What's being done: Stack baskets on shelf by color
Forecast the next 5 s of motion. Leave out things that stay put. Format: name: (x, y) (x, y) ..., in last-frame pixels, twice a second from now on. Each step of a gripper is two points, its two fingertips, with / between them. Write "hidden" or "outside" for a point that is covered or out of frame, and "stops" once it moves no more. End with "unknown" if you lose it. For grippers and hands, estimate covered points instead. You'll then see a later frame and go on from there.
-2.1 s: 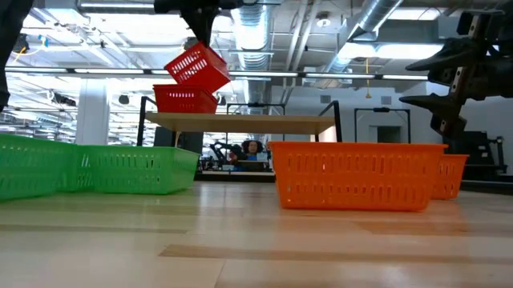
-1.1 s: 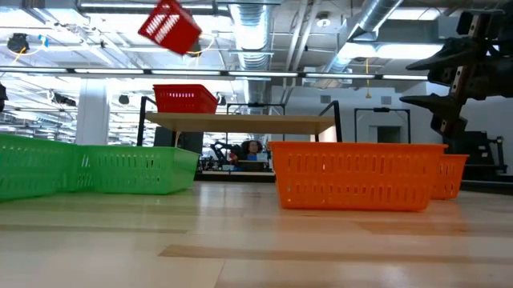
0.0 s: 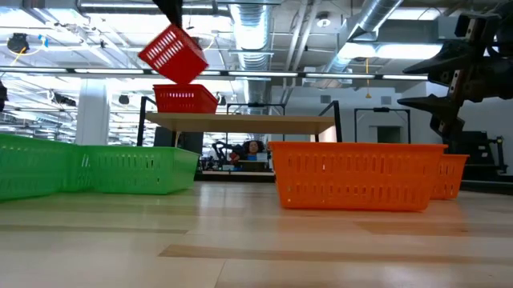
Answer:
red plastic basket: (173, 54) (188, 66) (182, 77) (183, 81) (186, 90) (187, 94) (187, 94) (187, 94) (186, 94) (183, 94) (182, 94)
robot's left gripper: (180, 30)/(180, 30) (195, 45)/(195, 45) (190, 57)/(190, 57) (191, 62)/(192, 62) (189, 65)/(200, 67) (221, 54)/(230, 52) (224, 78)/(224, 78) (223, 87)/(223, 87) (224, 103)/(224, 103) (219, 102)/(219, 102) (223, 99)/(223, 99)

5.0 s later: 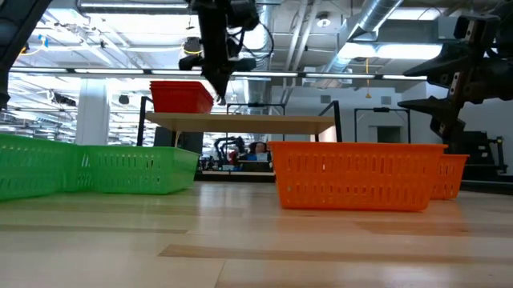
green plastic basket: (143, 170) (143, 170) (143, 170) (143, 170) (143, 170) (143, 170) (156, 166) (220, 105) (284, 13) (271, 19) (249, 61)
robot's left gripper: (223, 99)/(223, 99) (270, 35)/(278, 30) (278, 75)/(302, 61) (258, 126)/(285, 113) (189, 123)/(218, 121) (165, 158)/(194, 160) (183, 169)/(185, 169) (251, 96)/(251, 96) outside outside (266, 44)/(266, 44)

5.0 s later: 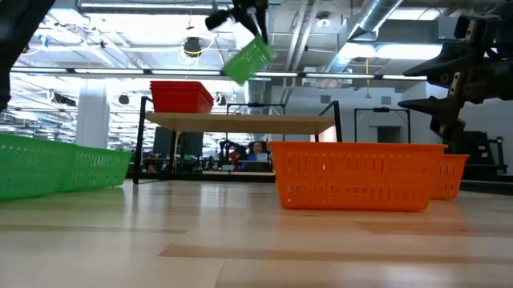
green plastic basket: (249, 61) (243, 98) (240, 100) stops
robot's left gripper: (266, 44)/(266, 44) (257, 97)/(257, 97) (264, 95)/(267, 94) (268, 81)/(282, 77) (304, 98)/(304, 98) (284, 105)/(284, 105) (272, 106)/(272, 106) (272, 98)/(272, 98) (243, 54)/(246, 54) (215, 74)/(240, 72) (128, 90)/(148, 94)

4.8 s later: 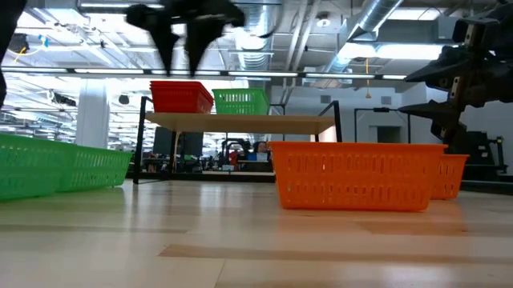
green plastic basket: (82, 168) (82, 168) (82, 168) (107, 145) (133, 122) (165, 96) (198, 69) (231, 41) (235, 64) (234, 81) (235, 87)
robot's left gripper: (173, 78)/(193, 80) (102, 127)/(124, 131) (90, 162)/(111, 167) (105, 166)/(105, 166) (157, 130)/(157, 130) (243, 3)/(243, 3) outside (248, 10)/(249, 10) (245, 48)/(245, 48) (252, 67)/(252, 67) (248, 68)/(257, 66)

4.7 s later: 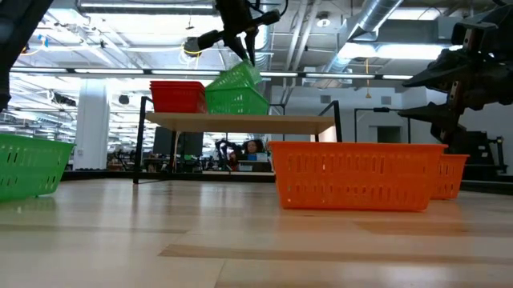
green plastic basket: (235, 83) (235, 89) (234, 94) stops
green plastic basket: (20, 166) (20, 166) (20, 166) (20, 166) (20, 166) (20, 166) (20, 166) (20, 166) (18, 166) (16, 156) (118, 91)
robot's left gripper: (251, 68)/(253, 67) (258, 64)/(268, 59) (262, 70)/(263, 70) (266, 84)/(266, 84) (262, 36)/(262, 36) outside (27, 26)/outside outside outside outside (224, 19)/(224, 19)

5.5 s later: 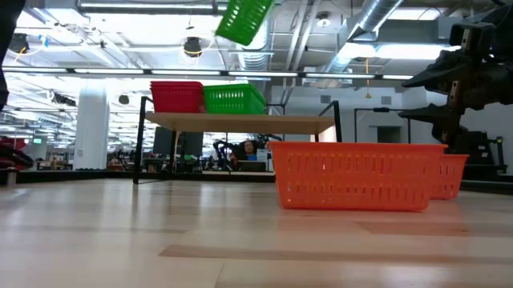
red plastic basket: (179, 94) (179, 94) (179, 95) (179, 99) (179, 99) (179, 99) (179, 99) (178, 98) (182, 96) (188, 95) (193, 94)
nested red plastic baskets: (179, 99) (179, 99) (179, 100) (179, 103) (179, 103) (179, 103) (179, 103) (178, 102) (182, 101) (188, 100) (193, 99)
green plastic basket: (235, 101) (235, 101) (233, 100) (230, 99) (230, 99) (230, 99) (230, 99) (230, 99) (234, 99) (240, 99) (245, 98)
green plastic basket: (234, 98) (234, 98) (233, 97) (230, 96) (230, 96) (230, 96) (230, 96) (230, 96) (234, 96) (240, 95) (245, 94)
green plastic basket: (245, 14) (231, 49) (223, 72) (223, 79) (226, 85) (229, 91) (230, 92) (230, 92) (234, 92) (240, 91) (245, 90)
robot's left gripper: outside (244, 26)/(244, 26) (244, 59)/(244, 59) (240, 62)/(246, 59) (242, 43)/(250, 37) (212, 64)/(213, 64) (194, 90)/(194, 90) (189, 101)/(189, 101) (194, 99)/(194, 99) (212, 99)/(212, 99) (227, 61)/(227, 61)

